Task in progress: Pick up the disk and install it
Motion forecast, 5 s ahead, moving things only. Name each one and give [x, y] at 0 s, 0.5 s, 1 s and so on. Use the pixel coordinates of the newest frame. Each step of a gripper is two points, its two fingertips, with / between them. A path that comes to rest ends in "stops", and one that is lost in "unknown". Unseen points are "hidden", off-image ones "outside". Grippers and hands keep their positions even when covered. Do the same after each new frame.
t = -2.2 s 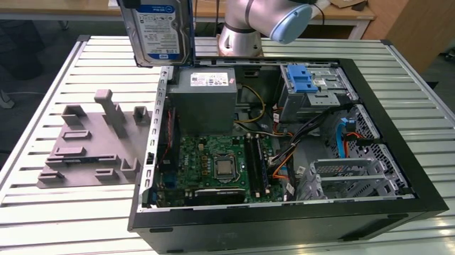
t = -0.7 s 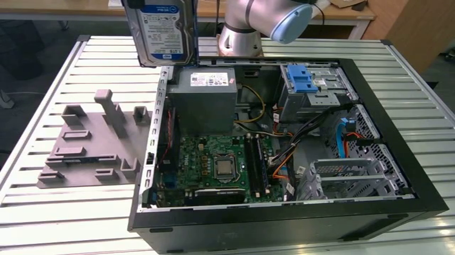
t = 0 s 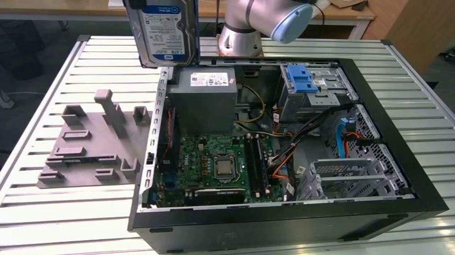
hard disk in blue caddy: [164, 28] [164, 29] [166, 29] [168, 29] [171, 29] [174, 29] [176, 29] [180, 29] [182, 29] stops
gripper: [144, 1]/[141, 9] [144, 2]/[141, 9] [146, 2]/[143, 9] [149, 2]/[146, 9] [152, 2]/[149, 9] [155, 2]/[152, 9] [158, 2]/[156, 10] [161, 2]/[159, 10] [164, 2]/[162, 10] stops

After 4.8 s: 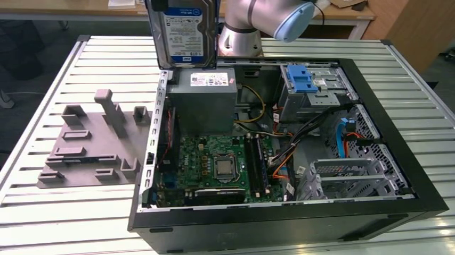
hard disk in blue caddy: [183, 30] [185, 31] [189, 31] [193, 31] [195, 31] [197, 31] [199, 31] [200, 31] [201, 31] stops
gripper: [165, 3]/[163, 11] [167, 4]/[165, 12] [170, 4]/[168, 12] [174, 4]/[172, 12] [177, 4]/[175, 12] [179, 4]/[178, 12] [181, 5]/[180, 12] stops

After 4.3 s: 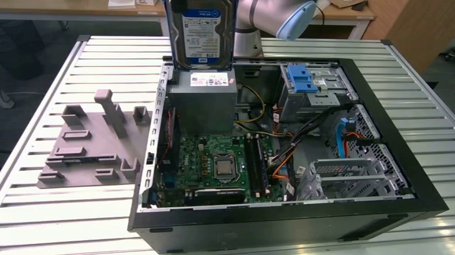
hard disk in blue caddy: [201, 31] [203, 31] [205, 31] [207, 31] [209, 31] stops

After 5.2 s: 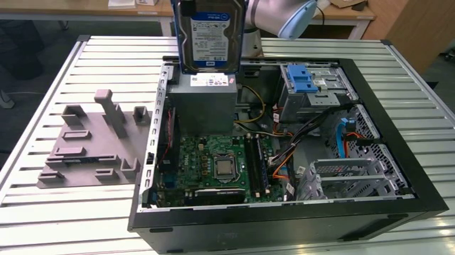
hard disk in blue caddy: [210, 35] [212, 35] [214, 35] [215, 36] [216, 37] [217, 39] [220, 39] [224, 39] [228, 39] [232, 39] [235, 39]
gripper: [191, 8]/[190, 16] [193, 7]/[192, 16] [196, 8]/[195, 16] [197, 8]/[196, 16] [197, 10]/[197, 18] [197, 11]/[197, 20] [201, 11]/[201, 20] [206, 11]/[206, 20] [210, 11]/[211, 20] [214, 11]/[215, 20] [217, 12]/[218, 20]

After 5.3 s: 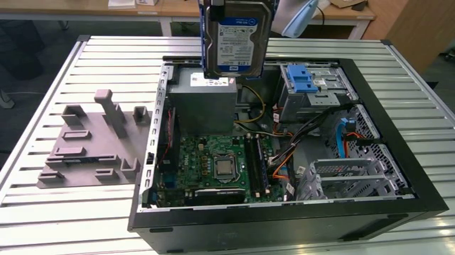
hard disk in blue caddy: [236, 40] [237, 43] [238, 45] [239, 47] [241, 48] [245, 48] [248, 48] stops
gripper: [217, 12]/[218, 21] [218, 15]/[219, 24] [218, 17]/[219, 26] [219, 19]/[220, 28] [221, 20]/[222, 29] [225, 21]/[226, 30] [228, 21]/[229, 30] stops

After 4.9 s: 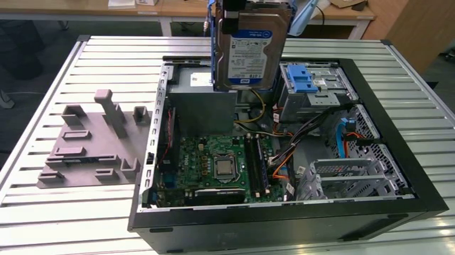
hard disk in blue caddy: [250, 50] [250, 51] [250, 51] [250, 52] [251, 54] [252, 57] [252, 59] [253, 61] [254, 63] [254, 65] [255, 67]
gripper: [229, 23]/[230, 33] [229, 24]/[230, 34] [229, 24]/[231, 34] [229, 25]/[231, 35] [230, 26]/[231, 36] [230, 29]/[231, 39] [230, 32]/[232, 42] [231, 34]/[232, 44] [231, 38]/[233, 49] stops

